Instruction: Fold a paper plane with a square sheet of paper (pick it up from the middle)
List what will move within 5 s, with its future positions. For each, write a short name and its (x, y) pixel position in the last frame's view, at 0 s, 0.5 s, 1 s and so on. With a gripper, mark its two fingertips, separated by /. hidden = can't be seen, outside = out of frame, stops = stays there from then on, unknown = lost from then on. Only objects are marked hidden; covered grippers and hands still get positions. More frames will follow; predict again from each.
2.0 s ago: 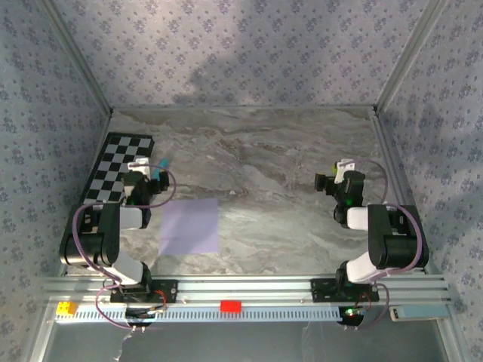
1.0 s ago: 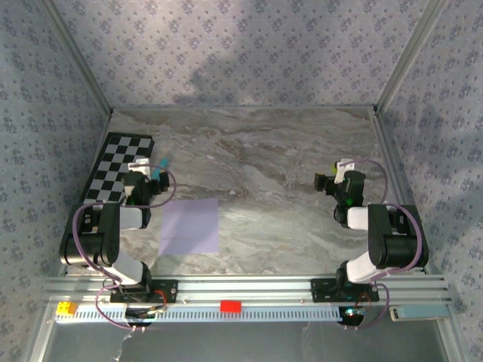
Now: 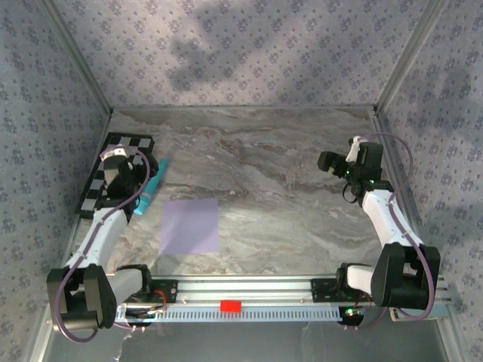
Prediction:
purple square paper: (189, 226) (189, 226) (190, 226) (209, 216) (234, 205) (239, 203) stops
robot's left gripper: (124, 171)/(149, 159) (170, 205)/(192, 196) (175, 229)/(199, 221) (192, 220)/(217, 214) (226, 204)/(250, 200) (227, 194)/(252, 194) (225, 197)/(250, 200) (225, 200)/(250, 203) (225, 200)/(250, 203) (226, 200)/(249, 203) (234, 200)/(246, 201)
robot's right gripper: (323, 157)/(347, 164) (287, 182)/(306, 189) (278, 191)/(297, 198) (279, 191)/(299, 198) (287, 190)/(308, 199) (286, 192)/(306, 201) (285, 193)/(305, 203) (285, 194)/(305, 204) stops

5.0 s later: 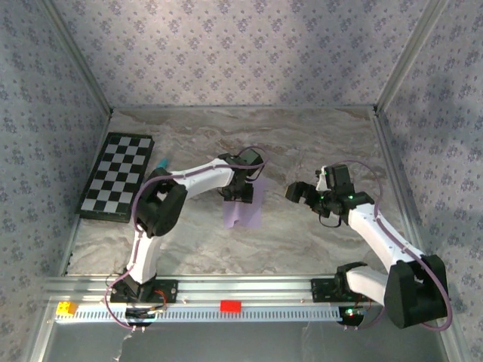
purple square paper: (243, 203) (250, 203) (257, 202) (263, 202) (262, 203) (258, 203) (255, 203) stops
robot's left gripper: (235, 200)/(246, 201) (253, 192)/(261, 191) (266, 196)/(272, 193) (255, 204)/(263, 200) (249, 205)/(262, 201) (241, 205)/(254, 203) (237, 203)/(248, 202) stops
robot's right gripper: (288, 194)/(308, 205) (296, 188)/(316, 199) (291, 186)/(309, 196) (285, 191)/(302, 200) (283, 192)/(300, 201) (281, 194)/(299, 203) stops

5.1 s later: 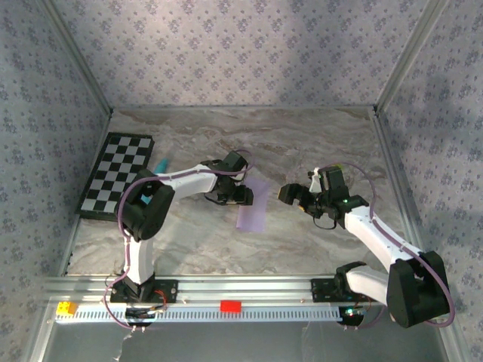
robot's right gripper: (280, 196)/(298, 205) (279, 196)/(298, 206) (279, 196)/(298, 206) (280, 196)/(299, 205) (280, 196)/(299, 206) (279, 197)/(298, 206) (278, 198)/(292, 206) (269, 205)/(277, 209) (265, 206)/(268, 208) (259, 203)/(259, 203) (259, 205)/(259, 206)

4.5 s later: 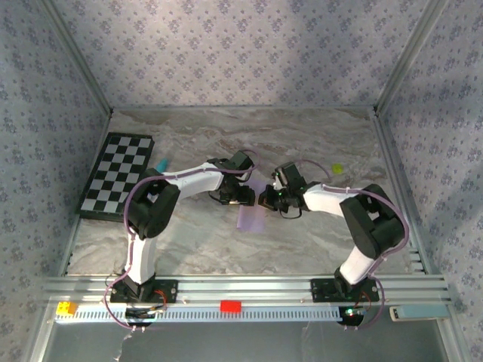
robot's left gripper: (236, 204)/(249, 205) (236, 204)/(250, 205) (239, 195)/(250, 193) (258, 195)/(258, 195) (252, 205)/(252, 205) (250, 206)/(250, 206) (252, 212)/(252, 212) (252, 213)/(252, 213) (252, 219)/(252, 219) (251, 217)/(251, 217) (252, 224)/(252, 224)

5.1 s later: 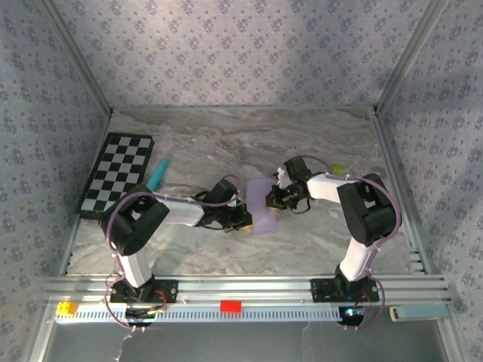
robot's left gripper: (252, 224)/(252, 224) (254, 224)/(255, 223) (254, 232)/(254, 231) (252, 231)/(252, 231) (254, 201)/(255, 201) (253, 204)/(253, 204) (251, 195)/(252, 195) (249, 196)/(250, 196) (253, 189)/(254, 189) (251, 191)/(252, 190) (248, 186)/(248, 186)

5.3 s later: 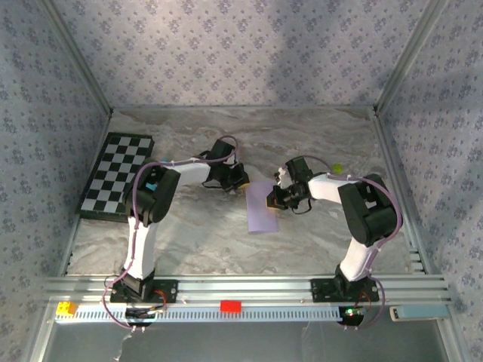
robot's left gripper: (247, 184)/(247, 183) (245, 181)/(246, 180) (242, 177)/(244, 176) (257, 204)/(259, 203) (251, 215)/(254, 214) (257, 221)/(259, 220) (253, 233)/(255, 233) (255, 205)/(257, 204) (255, 192)/(256, 191) (254, 190)/(256, 190) (251, 185)/(252, 185)

